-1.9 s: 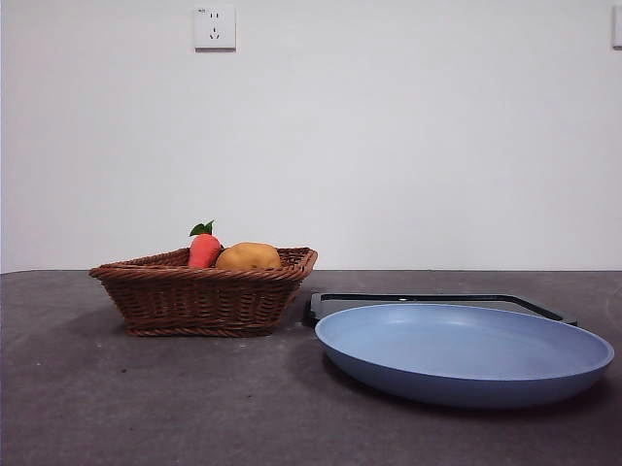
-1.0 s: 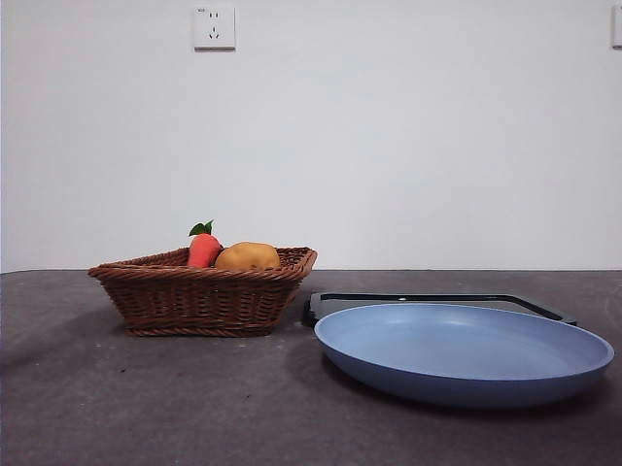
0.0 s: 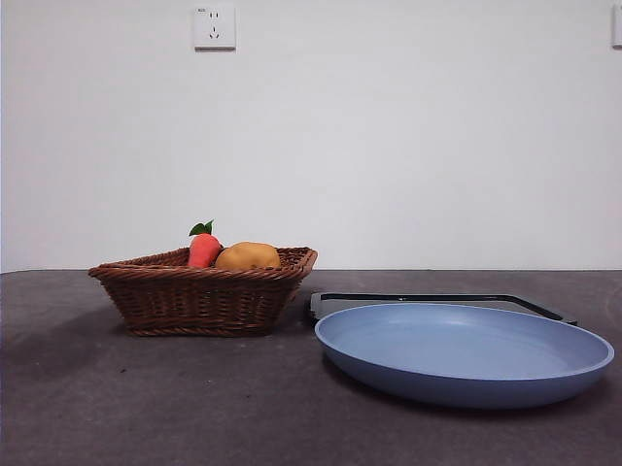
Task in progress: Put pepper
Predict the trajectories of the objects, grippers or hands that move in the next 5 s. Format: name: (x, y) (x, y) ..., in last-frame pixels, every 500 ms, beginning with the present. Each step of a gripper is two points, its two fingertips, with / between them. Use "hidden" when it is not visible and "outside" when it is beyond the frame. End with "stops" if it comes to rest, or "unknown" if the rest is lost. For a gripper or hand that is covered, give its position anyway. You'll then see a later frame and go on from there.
blue plate: (465, 355) (465, 355) (465, 355) (465, 355) (465, 355) (463, 355) (484, 209) (501, 110) (502, 103) (501, 101) (489, 129)
left gripper: outside outside outside outside outside outside (145, 156)/(200, 142) (182, 217)/(235, 211) (195, 284)/(249, 282) (197, 303)/(231, 300) (203, 218)/(236, 221)
right gripper: outside outside (596, 129)/(620, 142) (550, 279)/(599, 297) (546, 340)/(593, 349) (557, 346)/(578, 352) (591, 197)/(604, 207) (617, 96)/(620, 109) (620, 88)/(620, 102) (618, 88)/(620, 101) (600, 117)/(608, 129)

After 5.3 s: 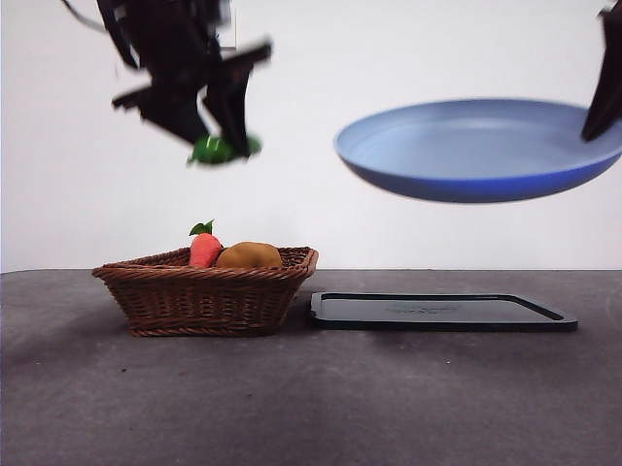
blue plate: (480, 150) (446, 206) (441, 219) (446, 223) (451, 230) (447, 260) (443, 281) (440, 296) stops
green pepper: (224, 149) (354, 130) (408, 192) (423, 210) (436, 218) (436, 252) (434, 275) (431, 289) stops
left gripper: (207, 149)/(243, 156) (336, 135)/(378, 136) (386, 194)/(431, 197) (385, 192)/(434, 183) outside outside outside outside outside outside outside
right gripper: (586, 140)/(598, 150) (546, 204)/(557, 211) (543, 216)/(555, 222) (552, 216)/(563, 225) (555, 221)/(562, 236) (534, 255)/(539, 269) (520, 278)/(533, 290) (517, 274)/(540, 285) (550, 121)/(581, 136) outside outside

